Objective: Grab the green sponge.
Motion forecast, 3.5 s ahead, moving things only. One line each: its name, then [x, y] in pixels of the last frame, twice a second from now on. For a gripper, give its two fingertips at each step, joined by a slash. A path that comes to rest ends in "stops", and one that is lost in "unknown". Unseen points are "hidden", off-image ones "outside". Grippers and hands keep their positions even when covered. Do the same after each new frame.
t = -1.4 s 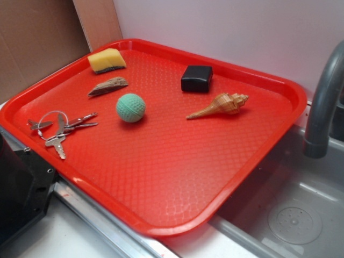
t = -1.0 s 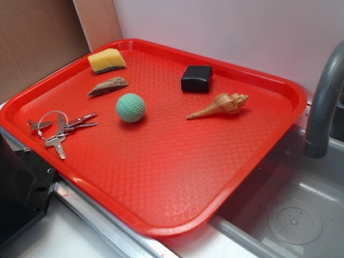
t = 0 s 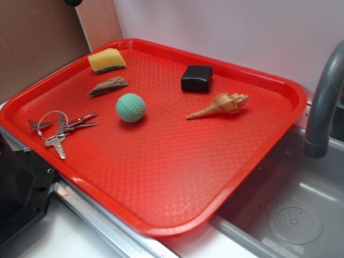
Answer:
yellow and green sponge: [107, 61] [107, 61] [107, 61] [106, 63] [106, 64] [103, 56] [101, 48] [78, 12]
robot's right gripper: outside/[76, 5] [86, 13]/[85, 27] [103, 23]/[107, 36] [112, 58]/[114, 72] [112, 66]/[115, 78] [111, 67]/[114, 76] [105, 50]/[112, 57] [84, 14]/[94, 19]

